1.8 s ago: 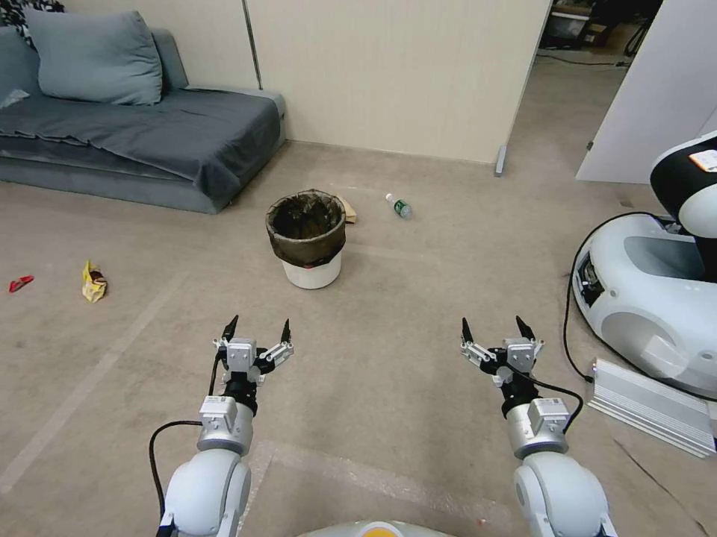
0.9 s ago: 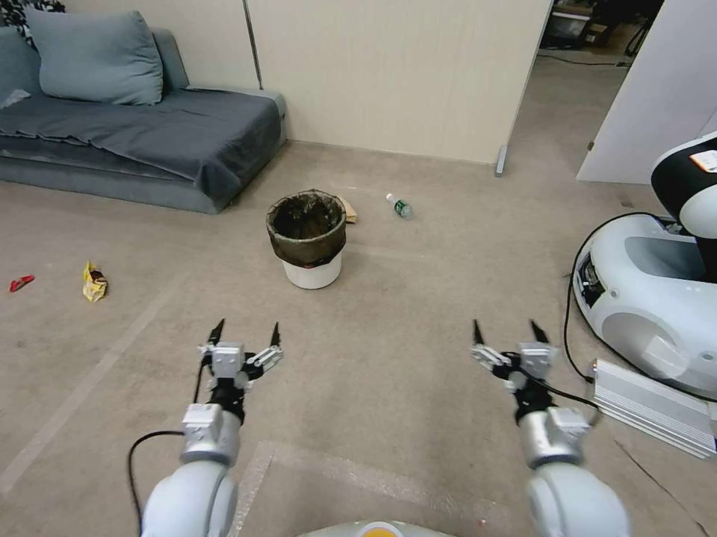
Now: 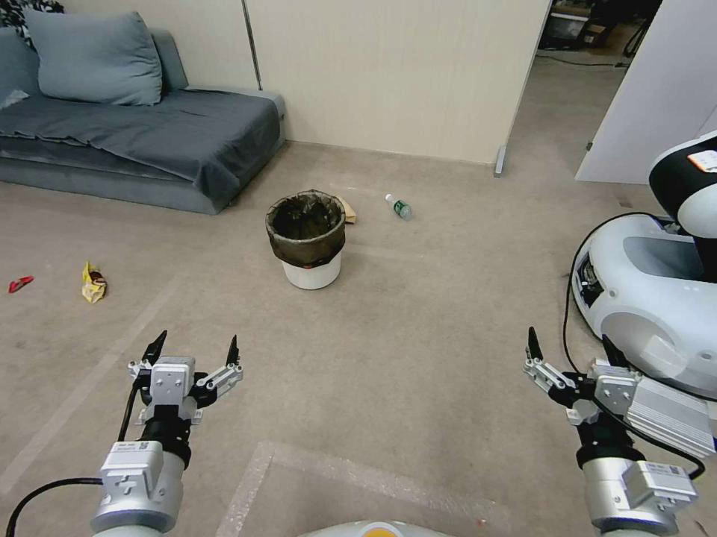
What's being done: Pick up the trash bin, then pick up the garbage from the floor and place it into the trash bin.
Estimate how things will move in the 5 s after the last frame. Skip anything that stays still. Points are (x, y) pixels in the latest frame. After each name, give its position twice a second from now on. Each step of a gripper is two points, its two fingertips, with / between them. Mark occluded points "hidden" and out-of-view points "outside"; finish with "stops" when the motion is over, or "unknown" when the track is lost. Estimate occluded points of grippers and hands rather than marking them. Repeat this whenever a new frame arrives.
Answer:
white trash bin with black liner: (306, 238) (306, 238) (306, 238) (306, 238) (305, 244) (305, 251) (301, 272) (297, 293) (291, 321) (284, 350) (279, 376)
crumpled brown paper bag: (345, 209) (345, 209) (345, 209) (345, 209) (345, 214) (345, 218) (343, 232) (341, 247) (339, 263) (337, 281) (336, 298)
plastic bottle with green label: (399, 206) (399, 206) (399, 206) (399, 206) (400, 210) (401, 215) (404, 229) (406, 243) (408, 260) (410, 278) (412, 293)

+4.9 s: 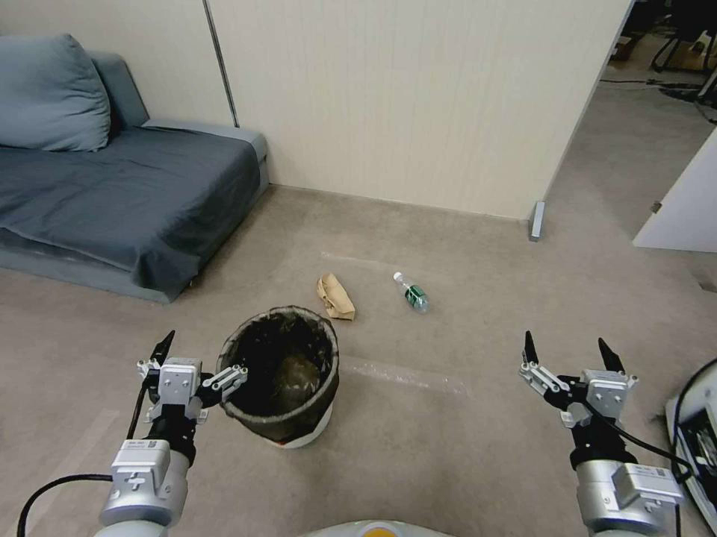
crumpled brown paper bag: (336, 298) (337, 299) (337, 300) (337, 300) (337, 300) (337, 300) (337, 300) (337, 300) (337, 300) (337, 300) (356, 300)
plastic bottle with green label: (412, 293) (413, 294) (413, 295) (413, 295) (413, 295) (413, 295) (413, 295) (413, 295) (413, 295) (413, 295) (434, 300)
robot's left gripper: (172, 336)/(240, 340) (172, 345)/(234, 345) (187, 347)/(241, 341) (191, 358)/(241, 350) (197, 369)/(243, 363) (211, 373)/(233, 370) (225, 373)/(229, 372) (233, 346)/(235, 346) (230, 332)/(232, 332) (214, 351)/(215, 351) (212, 344)/(213, 344)
robot's right gripper: (602, 341)/(531, 333) (609, 343)/(538, 333) (617, 349)/(544, 338) (612, 351)/(542, 340) (613, 351)/(542, 340) (615, 348)/(544, 337) (614, 346)/(543, 335) (617, 339)/(544, 328) (622, 327)/(548, 318) (621, 320)/(547, 312) (616, 316)/(545, 308)

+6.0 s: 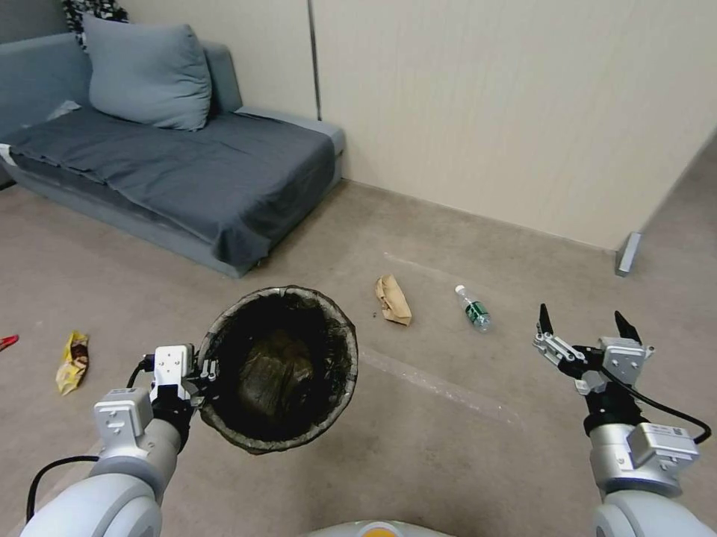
white trash bin with black liner: (279, 369) (280, 369) (282, 369) (282, 369) (281, 366) (276, 368) (269, 372) (268, 369) (267, 363) (269, 356) (272, 352)
crumpled brown paper bag: (393, 300) (395, 301) (395, 311) (397, 326) (399, 345) (399, 351) stops
plastic bottle with green label: (474, 309) (476, 310) (480, 321) (485, 337) (491, 357) (492, 362) stops
robot's left gripper: (212, 343)/(214, 343) (214, 343)/(215, 342) (216, 342)/(217, 341) (216, 342)/(217, 342) (216, 339)/(217, 338) (208, 346)/(210, 346) (206, 352)/(207, 352) (201, 340)/(202, 340) (201, 340)/(203, 340) (203, 335)/(205, 335) (206, 311)/(207, 311)
robot's right gripper: (616, 314)/(543, 307) (615, 314)/(543, 307) (612, 317)/(540, 310) (610, 316)/(539, 310) (613, 315)/(541, 309) (596, 315)/(528, 311) (549, 304)/(495, 303) (487, 321)/(446, 320) (455, 331)/(418, 330) (440, 341)/(405, 342) (420, 352)/(387, 357)

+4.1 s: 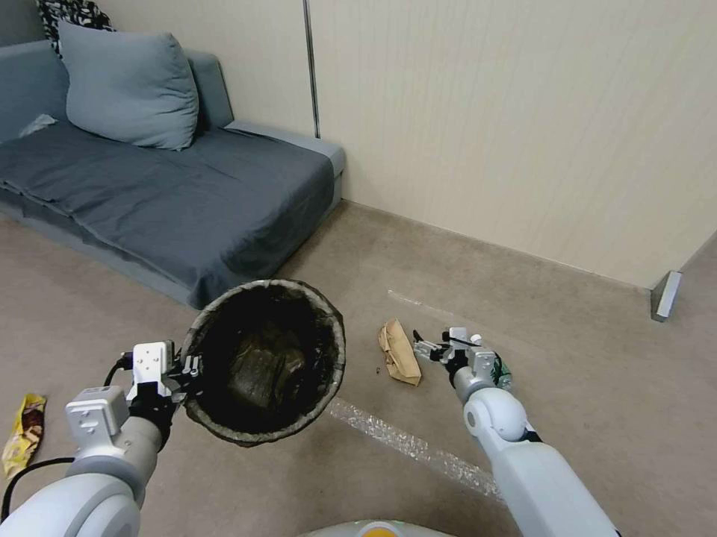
white trash bin with black liner: (264, 362) (270, 355) (272, 351) (274, 347) (277, 343) (279, 343) (281, 342) (284, 342) stops
crumpled brown paper bag: (400, 354) (400, 354) (397, 352) (395, 351) (392, 350) (400, 339) (413, 302) (384, 271) (312, 282) (255, 290) (258, 311)
robot's left gripper: (196, 340)/(197, 339) (204, 326)/(205, 326) (206, 311)/(208, 311) (210, 315)/(212, 315) (210, 318)/(211, 317) (211, 316)/(212, 316) (214, 316)/(216, 316) (217, 311)/(219, 311) (221, 315)/(221, 315) stops
robot's right gripper: (450, 332)/(414, 332) (436, 346)/(402, 347) (417, 352)/(384, 357) (407, 354)/(374, 360) (402, 354)/(383, 358) (398, 348)/(395, 348) (418, 314)/(417, 314) (385, 266)/(385, 266) (292, 268)/(291, 268) (259, 313)/(249, 318) (282, 309)/(244, 328)

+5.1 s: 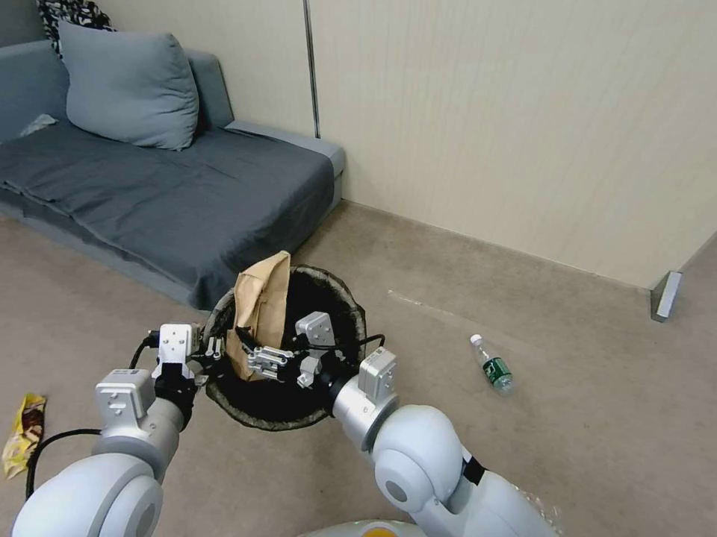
crumpled brown paper bag: (259, 315) (286, 342) (278, 354) (282, 346) (285, 343) stops
robot's right gripper: (283, 309)/(238, 331) (291, 304)/(235, 332) (346, 250)/(289, 272) (481, 227)/(429, 235) (532, 283)/(488, 282) (511, 309)/(476, 307) (498, 338)/(467, 336) (499, 347)/(467, 346) (502, 352)/(468, 350) (495, 359)/(473, 358) (488, 353)/(478, 352)

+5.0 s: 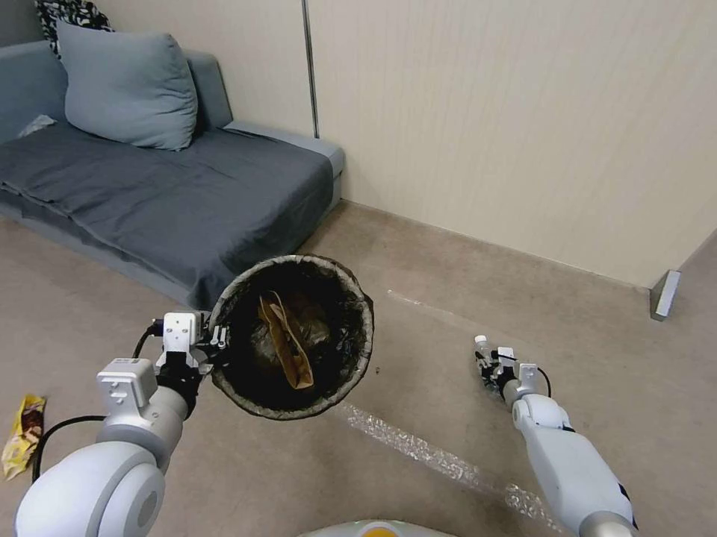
white trash bin with black liner: (291, 337) (292, 336) (296, 336) (311, 338) (317, 339) (315, 338) (310, 339) (302, 344) (294, 349) stops
crumpled brown paper bag: (287, 341) (288, 340) (291, 339) (304, 342) (309, 343) (307, 340) (302, 335) (293, 339) (284, 343) stops
plastic bottle with green label: (491, 366) (491, 302) (440, 246) (347, 277) (308, 308) (304, 337) (298, 360) (289, 365) (280, 370) stops
robot's left gripper: (226, 307)/(226, 307) (227, 306)/(228, 306) (231, 305)/(232, 305) (252, 307)/(252, 308) (251, 308)/(252, 308) (250, 307)/(251, 307) (244, 306)/(245, 306) (234, 303)/(234, 303) (228, 316)/(229, 316) (228, 321)/(229, 321) (229, 323)/(230, 323)
robot's right gripper: (488, 353)/(478, 352) (489, 292)/(478, 292) (427, 223)/(415, 226) (317, 241)/(302, 248) (299, 276)/(272, 291) (319, 270)/(266, 301) (400, 240)/(344, 259) (557, 236)/(487, 247) (578, 319)/(511, 325) (583, 328)/(517, 332) (577, 329)/(511, 333)

